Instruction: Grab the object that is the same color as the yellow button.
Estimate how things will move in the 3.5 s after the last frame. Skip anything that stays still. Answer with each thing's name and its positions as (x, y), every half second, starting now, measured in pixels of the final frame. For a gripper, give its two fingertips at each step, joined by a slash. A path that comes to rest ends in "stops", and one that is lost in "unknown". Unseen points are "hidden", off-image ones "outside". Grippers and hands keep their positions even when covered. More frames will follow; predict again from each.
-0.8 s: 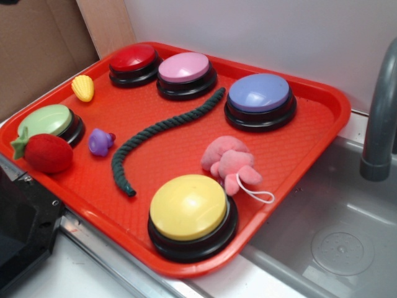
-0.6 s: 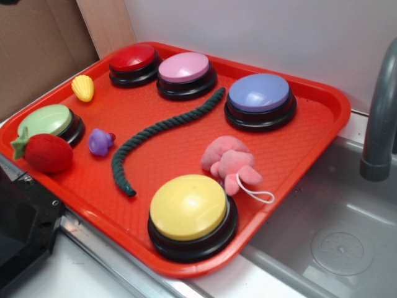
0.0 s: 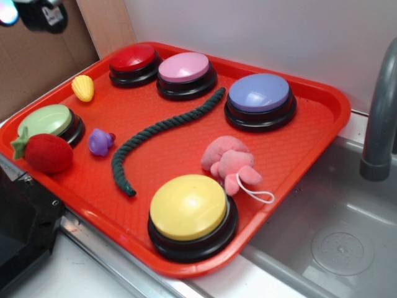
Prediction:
yellow toy shell: (83, 88) (83, 88) (83, 88) (83, 88) (83, 87) (86, 85) (88, 83) (88, 64)
robot's right gripper: (15, 23)/(54, 27) (59, 75)/(101, 68) (73, 86)/(111, 78) (74, 91)/(111, 84) (67, 103)/(105, 95) (76, 100)/(112, 91) (84, 95)/(109, 89) (86, 79)/(111, 77)

